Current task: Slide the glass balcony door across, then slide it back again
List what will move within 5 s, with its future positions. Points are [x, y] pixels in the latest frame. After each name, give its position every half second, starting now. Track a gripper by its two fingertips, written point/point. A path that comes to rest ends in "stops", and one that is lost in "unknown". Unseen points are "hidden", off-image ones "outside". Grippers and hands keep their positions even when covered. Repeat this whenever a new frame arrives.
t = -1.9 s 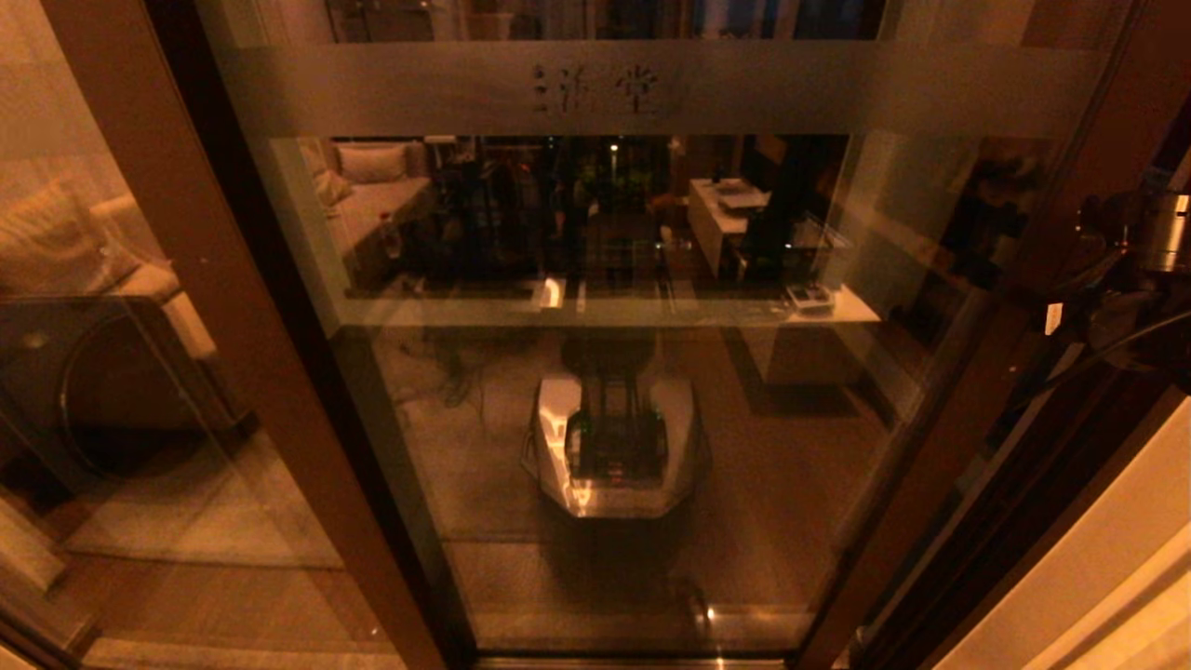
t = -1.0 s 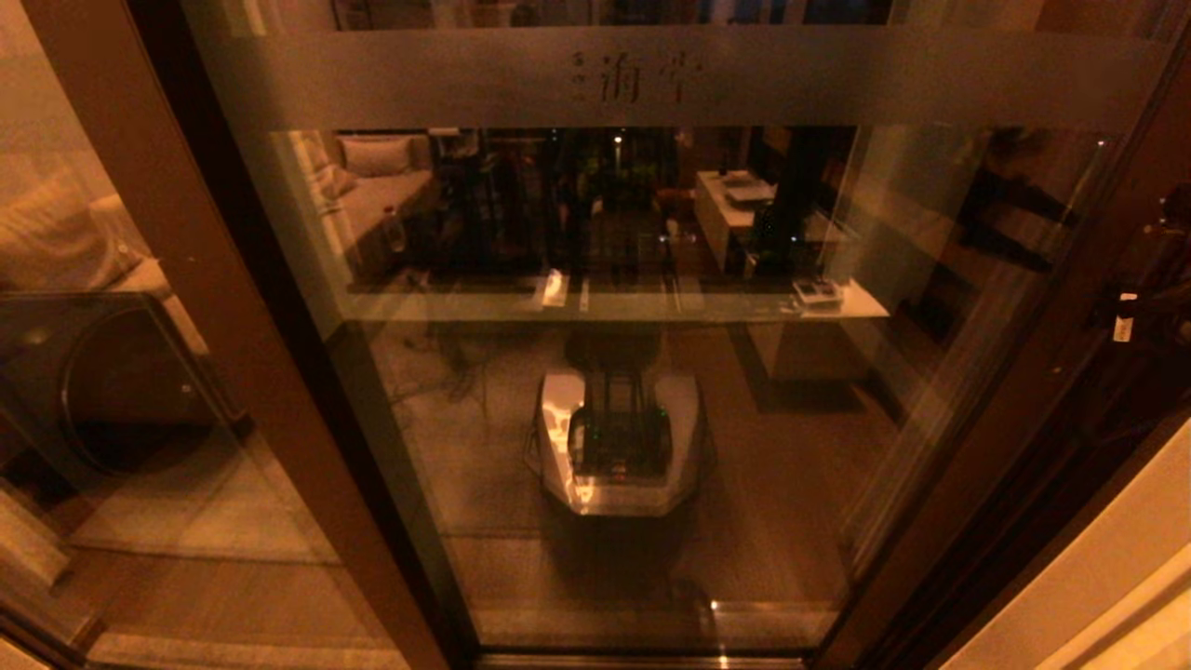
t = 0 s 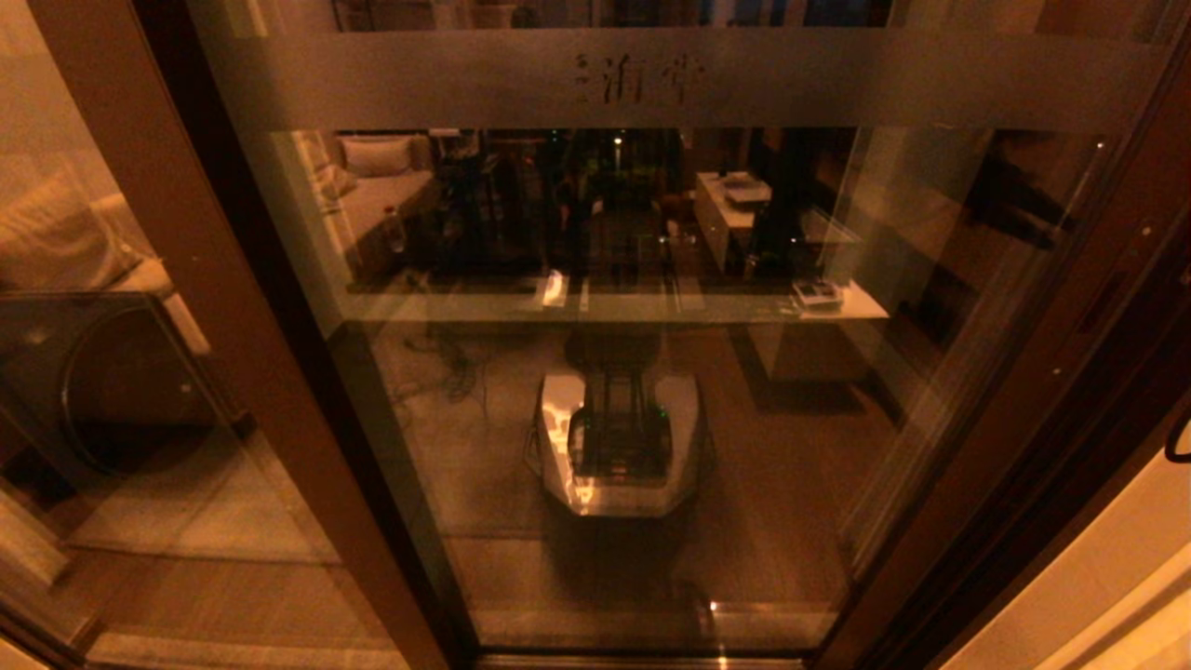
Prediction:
black robot gripper: outside [1144, 305]/[1154, 314] [1103, 295]/[1112, 304] [1080, 286]/[1089, 295] [1077, 282]/[1087, 291] [1080, 282]/[1089, 291] [1084, 283]/[1093, 292] [1082, 283]/[1091, 292] [1079, 283]/[1088, 292] [1076, 283]/[1086, 292] [1088, 282]/[1098, 291]

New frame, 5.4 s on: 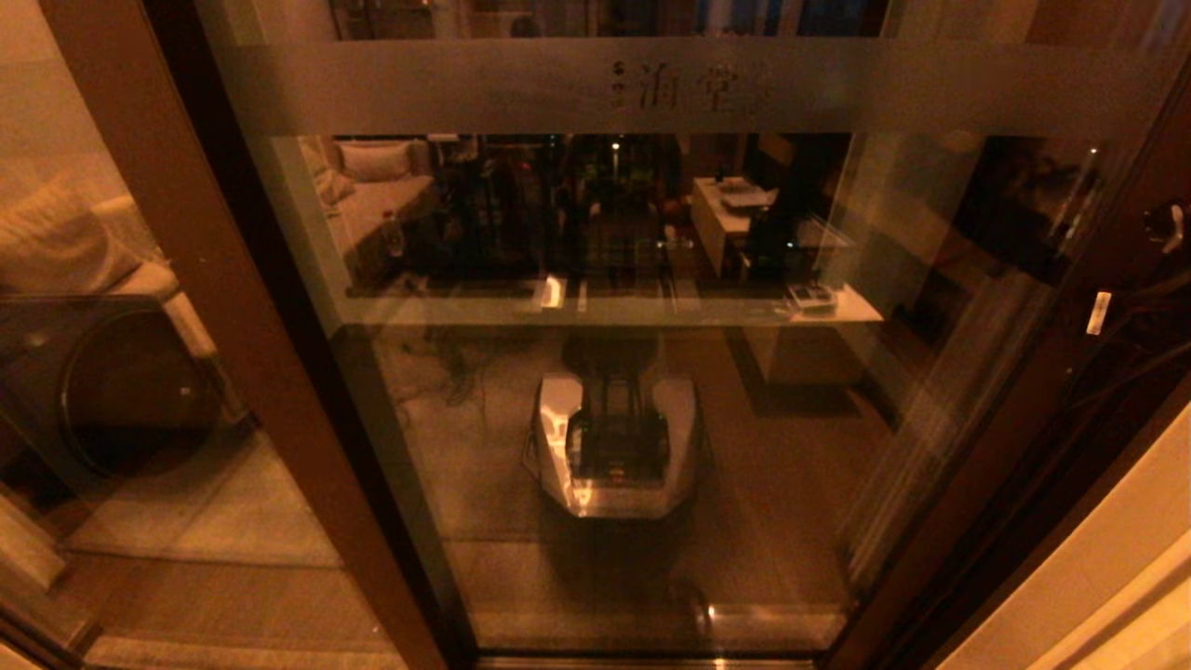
sliding glass balcony door: [661, 318] [684, 318] [697, 318] [707, 318] stops
black robot gripper: [1098, 281]/[1107, 290] [1120, 278]/[1129, 287] [1130, 277]/[1140, 287] [1138, 277]/[1148, 287] [1143, 283]/[1152, 292] [1171, 289]/[1180, 298] outside outside outside outside outside

